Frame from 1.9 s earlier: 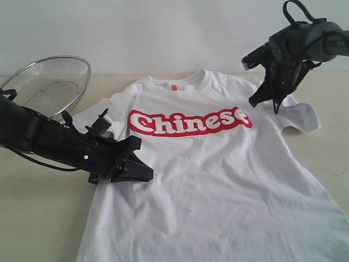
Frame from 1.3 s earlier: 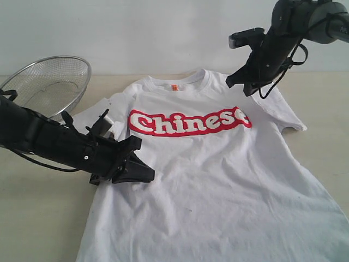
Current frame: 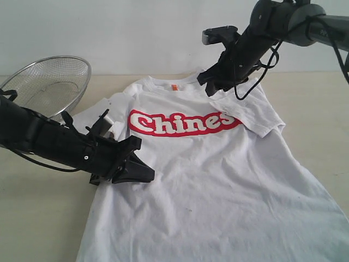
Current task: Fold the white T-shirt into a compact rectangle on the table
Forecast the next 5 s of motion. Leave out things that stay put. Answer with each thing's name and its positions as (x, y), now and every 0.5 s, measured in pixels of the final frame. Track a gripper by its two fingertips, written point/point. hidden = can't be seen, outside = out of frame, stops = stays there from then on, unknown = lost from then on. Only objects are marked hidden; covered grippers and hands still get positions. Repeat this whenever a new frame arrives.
robot's left gripper: (154, 179)/(155, 178) (142, 155)/(143, 154) (94, 135)/(96, 134) (75, 146)/(76, 144) (59, 142)/(60, 141) (64, 153)/(78, 131) (85, 139)/(99, 117) (99, 117)/(100, 116) (130, 120)/(131, 119) (148, 128)/(149, 128) (150, 143)/(170, 141)
robot's right gripper: (205, 94)/(221, 90) (220, 93)/(220, 93) (219, 118)/(219, 118) (218, 118)/(218, 118) (217, 118)/(217, 118) (213, 117)/(213, 117) stops

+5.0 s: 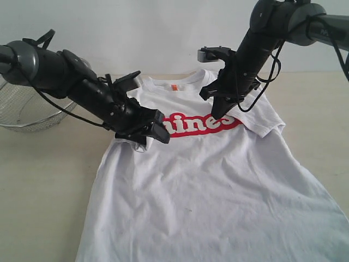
robot's left gripper: (150, 143)/(170, 141) (148, 108)/(172, 102) (104, 110)/(106, 110) (109, 127)/(111, 127) (131, 106)/(133, 105) (157, 92)/(158, 92) (117, 122)/(118, 122) (130, 133)/(131, 133) (131, 132)/(132, 131) (131, 137)/(133, 137) (131, 137)/(132, 137)
robot's right gripper: (213, 117)/(213, 117) (213, 117)/(213, 117) (213, 117)/(213, 117) (213, 117)/(213, 117) (213, 117)/(213, 117) (209, 116)/(209, 116) (176, 108)/(192, 106) (175, 110)/(189, 109) (169, 109)/(190, 110) (164, 112)/(185, 113) (164, 113)/(178, 115)

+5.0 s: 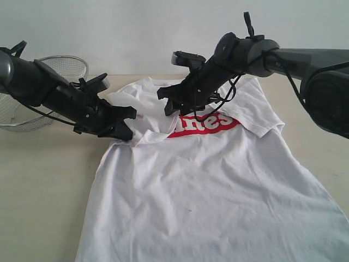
robot's right gripper: (164, 113)/(178, 115) (157, 107)/(171, 109) (165, 111)/(170, 112) (169, 112)/(169, 112) (179, 105)/(179, 105) (179, 95)/(181, 95) (163, 107)/(177, 107) (164, 109)/(178, 110) (154, 110)/(169, 112) (152, 115)/(166, 117) (150, 112)/(164, 115)

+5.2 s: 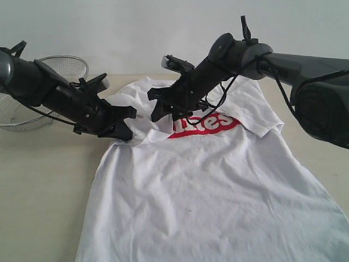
robot's left gripper: (131, 137)/(132, 137) (131, 137)/(132, 137) (131, 137)/(132, 136) (131, 137)/(132, 136) (119, 145)/(121, 145) (112, 101)/(114, 101) (131, 96)/(133, 96) (134, 94)/(135, 94) (131, 73)/(132, 74) (129, 100)/(131, 100) (121, 129)/(123, 129)
robot's right gripper: (150, 119)/(164, 121) (154, 115)/(154, 115) (169, 102)/(170, 102) (181, 123)/(181, 123) (195, 119)/(195, 119) (167, 111)/(167, 111) (165, 131)/(165, 131) (176, 144)/(176, 144) (167, 130)/(167, 130) (169, 91)/(169, 91) (163, 90)/(163, 90)

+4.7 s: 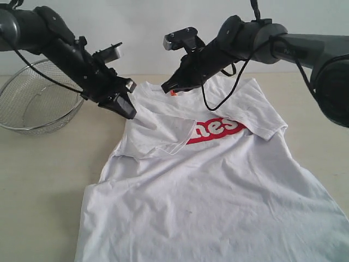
robot's left gripper: (134, 116)/(135, 116) (125, 140)/(127, 140) (128, 142)/(129, 141) (127, 157)/(129, 157) (128, 158)/(130, 158) (128, 158)/(130, 158) (128, 158)/(130, 158) (128, 158)/(130, 158) (129, 158)/(130, 158) (129, 171)/(131, 170) (133, 170)/(135, 169)
robot's right gripper: (172, 89)/(172, 89) (153, 91)/(153, 91) (143, 105)/(159, 102) (142, 111)/(158, 108) (141, 122)/(152, 117) (145, 123)/(158, 117) (154, 121)/(154, 121) (163, 117)/(163, 117) (175, 107)/(175, 107) (145, 102)/(145, 102) (142, 118)/(142, 118)

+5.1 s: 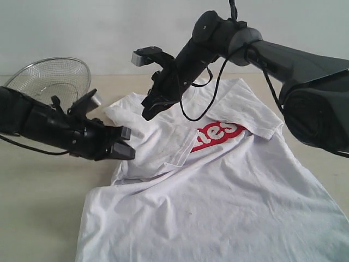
robot's left gripper: (134, 159)/(135, 158) (120, 110)/(122, 110) (121, 111)/(122, 111) (125, 108)/(126, 108) (127, 109)/(128, 109) (111, 121)/(112, 121) (113, 117)/(115, 117) (125, 116)/(126, 117) (130, 101)/(131, 102) (128, 53)/(130, 53) (136, 113)/(137, 113)
robot's right gripper: (143, 117)/(143, 117) (136, 122)/(136, 122) (140, 131)/(140, 131) (146, 160)/(146, 160) (147, 172)/(147, 172) (147, 174)/(147, 174) (147, 175)/(147, 175) (146, 175)/(146, 175) (146, 182)/(146, 182) (155, 133)/(155, 133) (231, 93)/(231, 93)

